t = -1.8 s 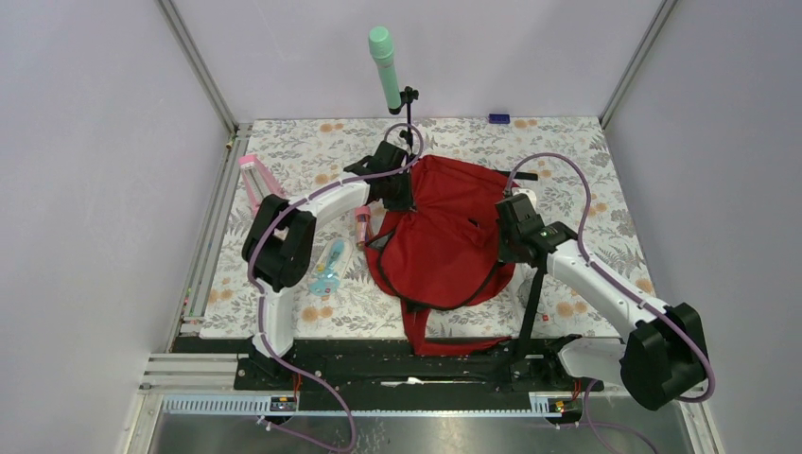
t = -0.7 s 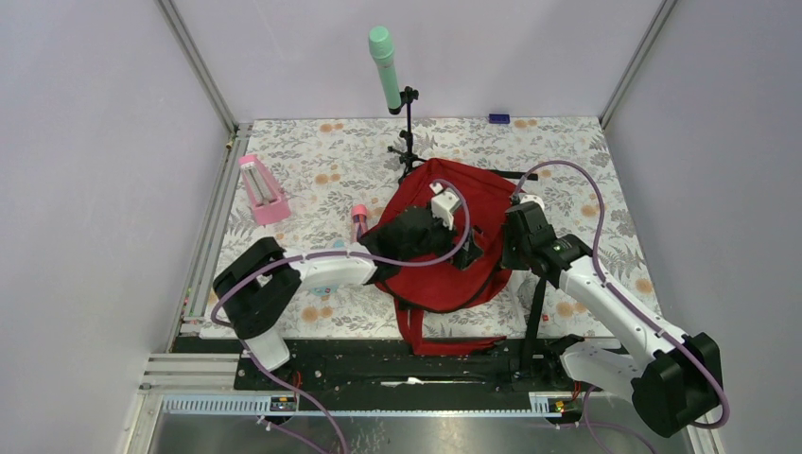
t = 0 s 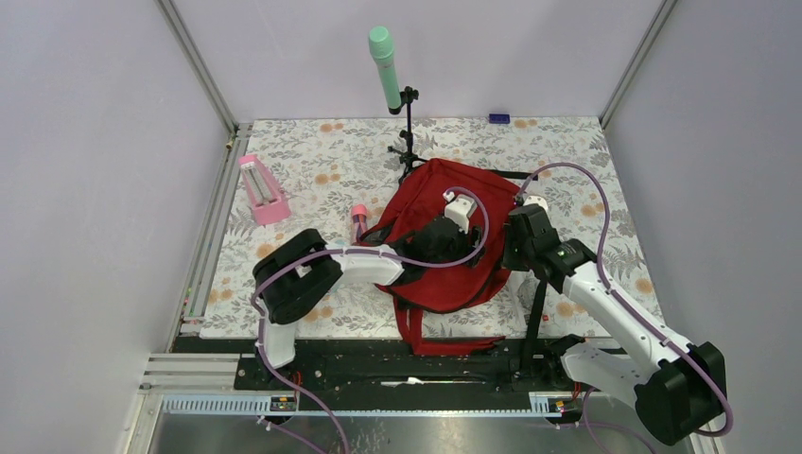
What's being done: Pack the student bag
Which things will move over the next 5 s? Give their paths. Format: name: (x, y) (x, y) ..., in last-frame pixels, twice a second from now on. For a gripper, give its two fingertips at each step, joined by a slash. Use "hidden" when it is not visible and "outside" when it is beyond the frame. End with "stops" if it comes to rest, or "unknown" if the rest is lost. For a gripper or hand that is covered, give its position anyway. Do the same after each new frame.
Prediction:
robot's left gripper: (466, 241)/(484, 249) (490, 231)/(490, 231) (496, 215)/(496, 215) (487, 216)/(491, 220) (440, 210)/(462, 225) (481, 264)/(497, 289) (491, 259)/(496, 294) (500, 251)/(500, 273) (499, 264)/(498, 285) (497, 274)/(497, 281) (496, 267)/(496, 281)
robot's right gripper: (503, 258)/(503, 258) (501, 252)/(501, 252) (492, 249)/(492, 249) (481, 254)/(481, 254) (488, 247)/(510, 248) (506, 257)/(534, 265) (508, 261)/(535, 272) (509, 262)/(537, 274) (510, 261)/(537, 273) (508, 265)/(536, 277) (504, 266)/(531, 279)

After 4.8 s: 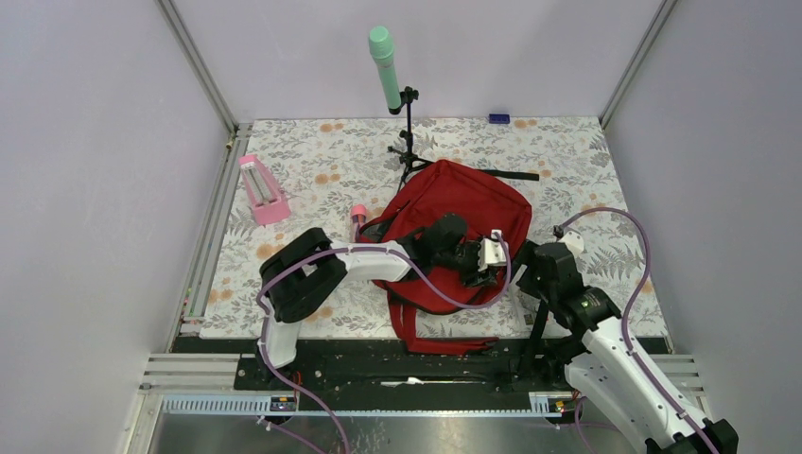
robot's left gripper: (497, 267)/(497, 282) (490, 268)/(491, 279) (490, 274)/(490, 274) (484, 276)/(484, 276) (477, 284)/(477, 284) (466, 280)/(466, 280) (468, 276)/(479, 296) (480, 256)/(487, 275) (472, 268)/(480, 283) (477, 271)/(479, 276) (481, 257)/(481, 257)
robot's right gripper: (505, 268)/(532, 280) (504, 267)/(531, 279) (499, 268)/(524, 281) (494, 262)/(513, 276) (498, 266)/(498, 266) (501, 252)/(501, 252) (506, 247)/(506, 247) (501, 246)/(501, 246) (499, 247)/(499, 247) (498, 248)/(498, 248) (506, 236)/(506, 236)

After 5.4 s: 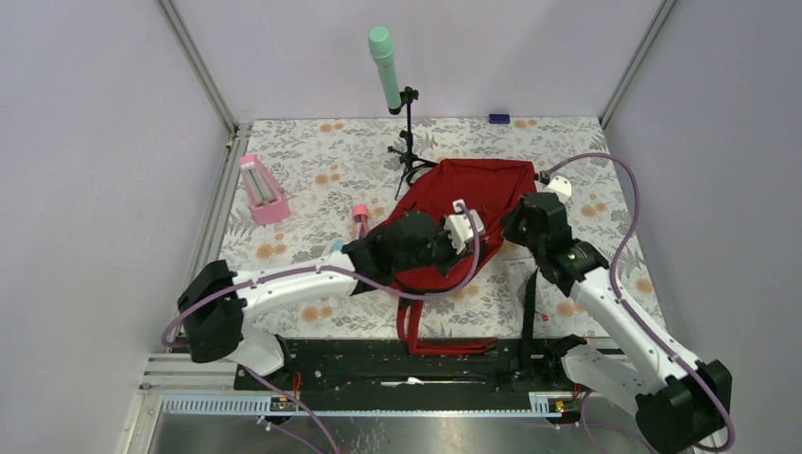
robot's left gripper: (474, 253)/(474, 253) (458, 262)/(467, 276) (471, 271)/(490, 296) (472, 270)/(483, 285) (465, 255)/(465, 255) (468, 241)/(468, 241) (460, 202)/(460, 202) (468, 214)/(469, 215) (471, 220)/(472, 220) (471, 224)/(472, 225) (470, 228)/(471, 228)
robot's right gripper: (506, 218)/(506, 218) (504, 207)/(522, 214) (513, 246)/(542, 259) (515, 255)/(544, 271) (506, 272)/(531, 286) (497, 277)/(504, 281) (507, 255)/(530, 263) (480, 261)/(507, 259) (500, 231)/(522, 235) (496, 228)/(509, 231) (501, 233)/(505, 235)

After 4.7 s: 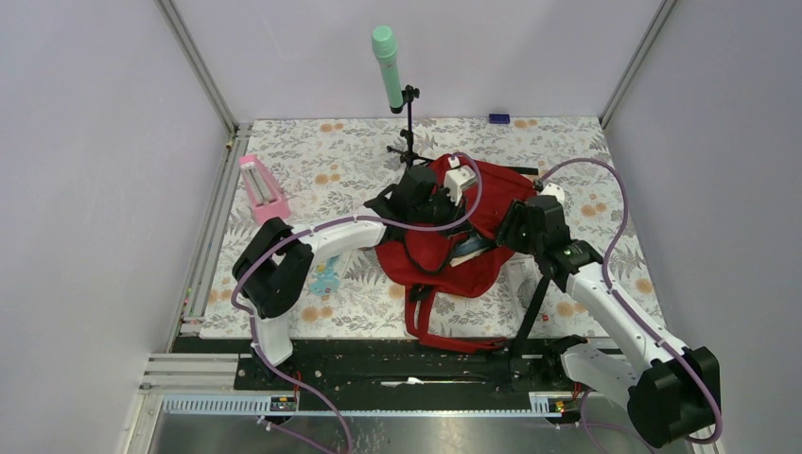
robot's left gripper: (471, 226)/(472, 226) (469, 228)/(471, 230) (472, 208)/(491, 218) (484, 231)/(507, 237) (486, 233)/(501, 239) (498, 236)/(498, 236) (512, 215)/(512, 215) (494, 213)/(505, 224) (423, 206)/(455, 218) (383, 255)/(415, 256) (402, 264)/(415, 264)
robot's right gripper: (496, 230)/(512, 235) (504, 233)/(504, 233) (501, 242)/(501, 242) (502, 247)/(502, 247) (501, 248)/(501, 248) (500, 247)/(500, 247) (484, 252)/(484, 252) (489, 249)/(492, 249) (500, 227)/(536, 231) (484, 231)/(517, 222) (474, 229)/(481, 226)

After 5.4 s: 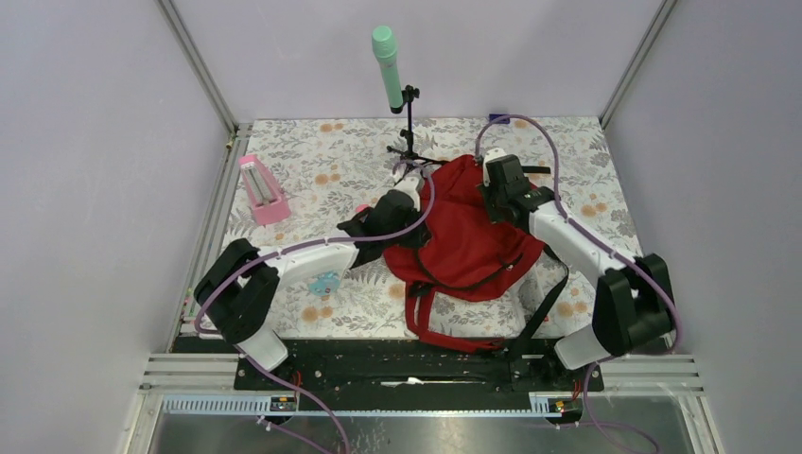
red backpack: (465, 231) (479, 230) (484, 233) stops
robot's left gripper: (430, 235)/(430, 235) (450, 181)/(450, 181) (428, 189)/(454, 198) (459, 263)/(480, 278) (492, 298)/(504, 308) (502, 305)/(510, 310) (503, 307)/(503, 307) (497, 305)/(497, 305) (493, 303)/(493, 303) stops
robot's right gripper: (497, 210)/(497, 210) (535, 194)/(535, 194) (533, 208)/(533, 208) (509, 214)/(544, 217) (508, 234)/(542, 240) (508, 233)/(542, 239) (513, 250)/(546, 260) (509, 270)/(529, 284) (514, 275)/(514, 275) (514, 268)/(526, 276) (502, 278)/(520, 294)

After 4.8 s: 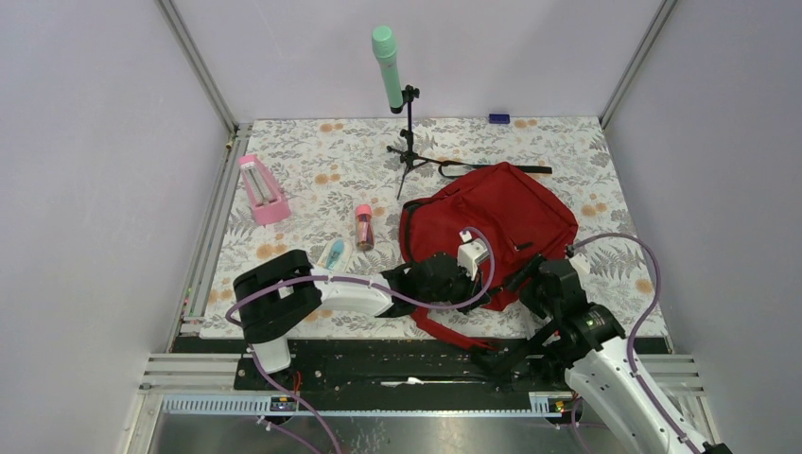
robot's left gripper: (490, 299)/(490, 299) (485, 299)/(485, 299) (471, 278)/(471, 278) (457, 288)/(466, 298) (501, 293)/(511, 307) (498, 296)/(513, 311) (496, 292)/(513, 307) (508, 293)/(511, 295) (487, 279)/(487, 279) (473, 296)/(473, 296) (478, 312)/(480, 315)
robot's right gripper: (505, 278)/(524, 294) (511, 280)/(512, 282) (525, 269)/(525, 269) (532, 270)/(535, 273) (531, 269)/(537, 274) (531, 269)/(537, 274) (527, 271)/(533, 277) (526, 272)/(532, 277) (528, 270)/(534, 275) (522, 256)/(539, 264) (480, 279)/(502, 278)

